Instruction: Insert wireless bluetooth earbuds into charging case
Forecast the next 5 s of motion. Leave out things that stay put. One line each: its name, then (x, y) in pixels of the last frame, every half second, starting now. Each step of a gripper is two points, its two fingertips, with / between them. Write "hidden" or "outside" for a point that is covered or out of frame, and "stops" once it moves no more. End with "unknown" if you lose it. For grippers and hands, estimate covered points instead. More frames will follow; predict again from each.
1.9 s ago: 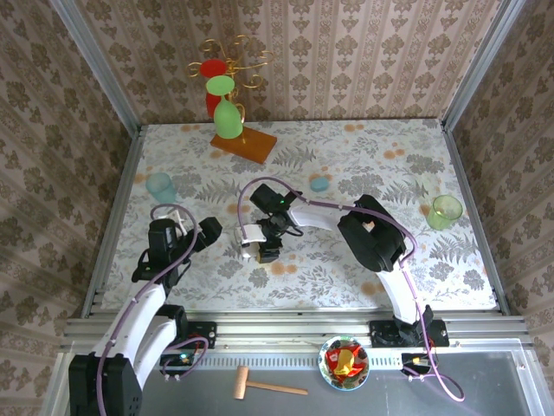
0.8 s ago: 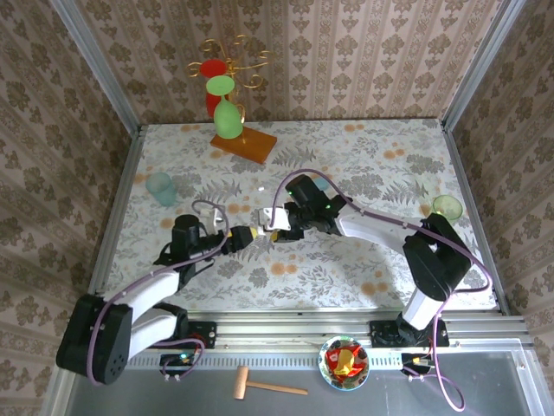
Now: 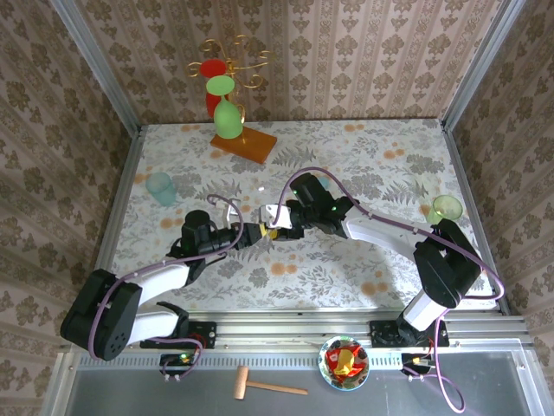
white rectangular charging case: (269, 229) (272, 226) (274, 227) (274, 228) (262, 218) (252, 213) (236, 219) (237, 221) (238, 222) (241, 222) (242, 220)
robot's left gripper: (265, 227)/(268, 227) (267, 223)/(269, 224) (275, 230)/(275, 234) (275, 235)/(276, 239) (261, 222)/(263, 226) (251, 218)/(253, 222) (236, 223)/(239, 227) (238, 225)/(241, 229) stops
robot's right gripper: (267, 229)/(267, 216) (274, 233)/(276, 208) (277, 228)/(281, 209) (281, 215)/(288, 199) (293, 200)/(309, 190) (278, 212)/(293, 209) (245, 224)/(256, 217) (243, 236)/(252, 226) (244, 234)/(250, 227) (244, 234)/(248, 230) (262, 220)/(267, 217)

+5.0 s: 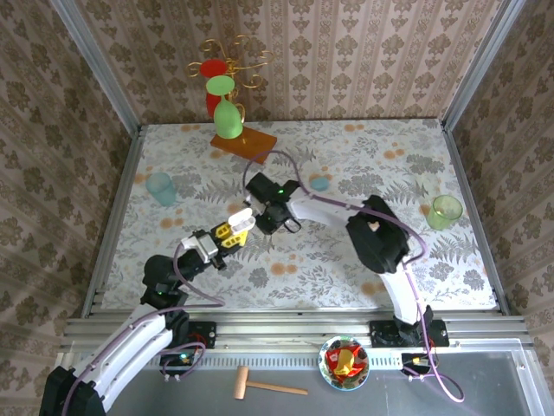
white rectangular charging case: (242, 220) (250, 214) (251, 209) (250, 206) (250, 204) (250, 200) (251, 197) (250, 197) (243, 197) (240, 199) (243, 203)
robot's left gripper: (242, 225)/(245, 229) (250, 218)/(252, 221) (255, 211)/(258, 214) (254, 207)/(257, 210) (254, 206)/(257, 209) (254, 205)/(257, 208) (253, 205)/(256, 208) (251, 203)/(254, 206) (243, 201)/(246, 203) (241, 207)/(244, 210) (243, 208)/(246, 211)
robot's right gripper: (262, 221)/(267, 218) (277, 189)/(282, 187) (260, 188)/(264, 184) (247, 198)/(251, 194) (242, 201)/(246, 197) (241, 203)/(252, 192) (249, 197)/(264, 182) (251, 196)/(267, 184) (269, 192)/(285, 183) (280, 201)/(296, 200) (282, 222)/(292, 223)

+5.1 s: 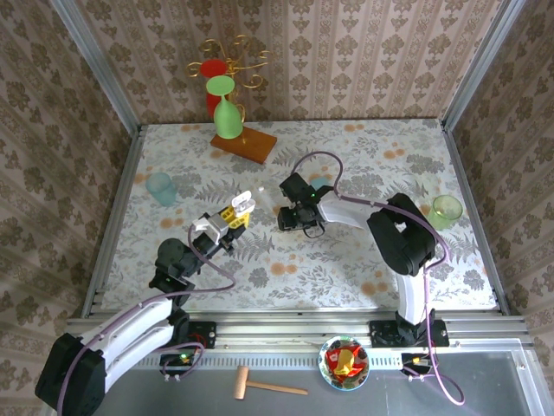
robot's left gripper: (243, 208)/(246, 211) (243, 208)/(246, 211) (243, 208)/(246, 211) (242, 209)/(245, 212) (241, 209)/(244, 212) (241, 209)/(244, 212) (241, 209)/(244, 212) (240, 210)/(243, 213) (240, 210)/(243, 214) (248, 211)/(251, 214) (255, 204)/(258, 207)
robot's right gripper: (280, 221)/(289, 221) (271, 214)/(280, 215) (265, 209)/(275, 209) (267, 213)/(278, 210) (275, 217)/(287, 213) (268, 205)/(283, 202) (269, 213)/(279, 210) (273, 218)/(280, 215) (274, 218)/(279, 216) (283, 198)/(288, 197) (266, 177)/(271, 177)

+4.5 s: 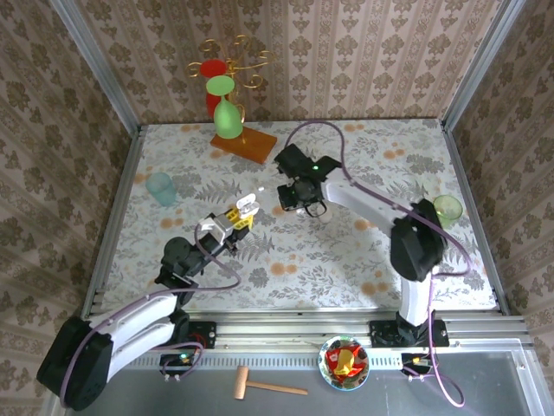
white rectangular charging case: (248, 205) (250, 201) (253, 196) stops
white earbud: (245, 211) (248, 206) (250, 201) stops
robot's left gripper: (248, 210)/(251, 214) (255, 204)/(258, 207) (253, 201)/(256, 204) stops
robot's right gripper: (283, 198)/(288, 198) (267, 177)/(271, 177) (256, 178)/(260, 178) (257, 184)/(261, 184) (256, 183)/(264, 183) (258, 181)/(267, 181) (256, 183)/(269, 182) (255, 186)/(265, 186) (253, 191)/(262, 189) stops

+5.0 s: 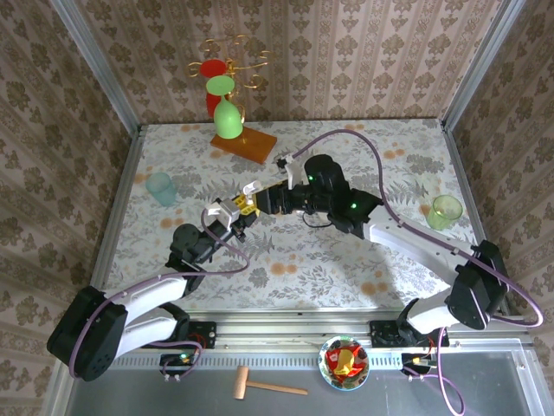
white rectangular charging case: (253, 192) (259, 198) (266, 205) (271, 214) (275, 224) (279, 224) (285, 206) (289, 188) stops
white earbud: (250, 197) (256, 202) (263, 208) hidden hidden hidden hidden hidden hidden hidden hidden
robot's left gripper: (255, 197)/(258, 200) (257, 199)/(260, 201) (265, 208)/(268, 212) (264, 208)/(266, 211) (272, 219)/(273, 223) (277, 231)/(278, 236) (269, 209)/(280, 242) (239, 203)/(263, 227) (236, 203)/(261, 226) (239, 205)/(263, 228) (243, 204)/(266, 228)
robot's right gripper: (251, 194)/(260, 191) (252, 195)/(262, 190) (258, 175)/(272, 174) (267, 193)/(282, 190) (283, 228)/(290, 211) (282, 236)/(283, 225) (285, 225)/(286, 220) (287, 195)/(290, 195) (281, 193)/(287, 193) (298, 190)/(318, 189) (311, 204)/(329, 202)

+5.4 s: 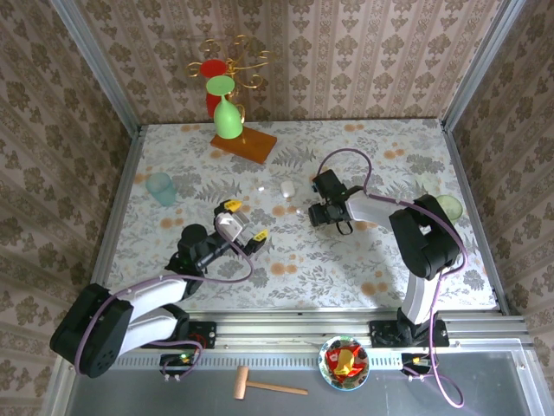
round pale pink charging case: hidden hidden hidden (301, 235) (295, 239) (295, 239) (295, 239) (295, 237) (295, 236) (294, 236) (290, 230)
robot's left gripper: (243, 204)/(266, 227) (244, 202)/(267, 226) (266, 208)/(279, 239) (290, 231)/(291, 253) (295, 233)/(294, 251) (295, 234)/(294, 253) (295, 238)/(295, 248) (295, 237)/(295, 247) (294, 235)/(294, 244) (294, 236)/(293, 246) (284, 226)/(285, 235)
robot's right gripper: (315, 213)/(331, 210) (320, 214)/(329, 212) (310, 216)/(316, 209) (297, 242)/(299, 231) (293, 247)/(294, 236) (293, 247)/(294, 236) (294, 247)/(295, 236) (296, 244)/(299, 228) (299, 236)/(303, 221) (300, 225)/(306, 211) (303, 225)/(311, 204)

